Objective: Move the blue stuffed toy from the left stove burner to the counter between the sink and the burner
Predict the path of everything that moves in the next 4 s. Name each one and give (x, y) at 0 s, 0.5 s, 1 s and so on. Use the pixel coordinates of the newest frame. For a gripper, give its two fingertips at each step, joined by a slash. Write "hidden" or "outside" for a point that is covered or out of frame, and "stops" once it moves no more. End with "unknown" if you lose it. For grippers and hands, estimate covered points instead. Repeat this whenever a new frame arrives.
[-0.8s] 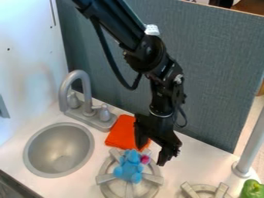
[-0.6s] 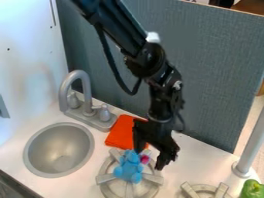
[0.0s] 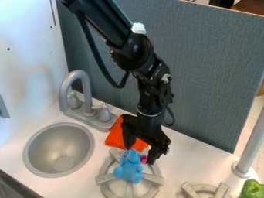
blue stuffed toy: (130, 167) (130, 167) (130, 167) (130, 168) (120, 168) (107, 167) (90, 164) (82, 171) (84, 177)
black robot gripper: (127, 148)/(150, 164) (116, 158)/(138, 170) (117, 163)/(135, 173) (117, 168)/(132, 176) (107, 169)/(121, 176) (94, 169)/(107, 176) (78, 166)/(90, 172) (69, 172)/(81, 179) (67, 169)/(88, 176)

